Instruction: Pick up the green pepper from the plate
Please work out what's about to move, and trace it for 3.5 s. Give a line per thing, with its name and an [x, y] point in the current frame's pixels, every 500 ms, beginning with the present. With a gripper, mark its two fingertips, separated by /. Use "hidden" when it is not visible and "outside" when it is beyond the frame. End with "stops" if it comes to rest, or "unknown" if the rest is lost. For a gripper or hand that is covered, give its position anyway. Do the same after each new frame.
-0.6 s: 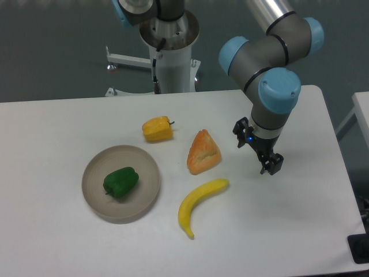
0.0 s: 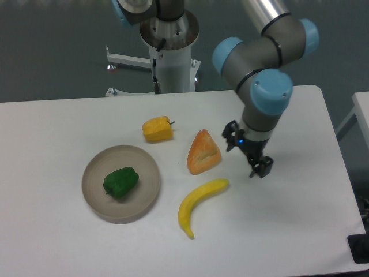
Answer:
green pepper: [121, 182] [121, 182] [121, 182] [120, 183] [125, 180] [177, 168] [227, 157] [250, 152]
gripper: [255, 174]/[233, 150] [183, 186]/[162, 163] [142, 189]/[121, 166] [131, 191]/[109, 170] [121, 182]/[120, 181] [176, 167]/[175, 166] [233, 157]/[232, 157] [253, 150]/[253, 150]

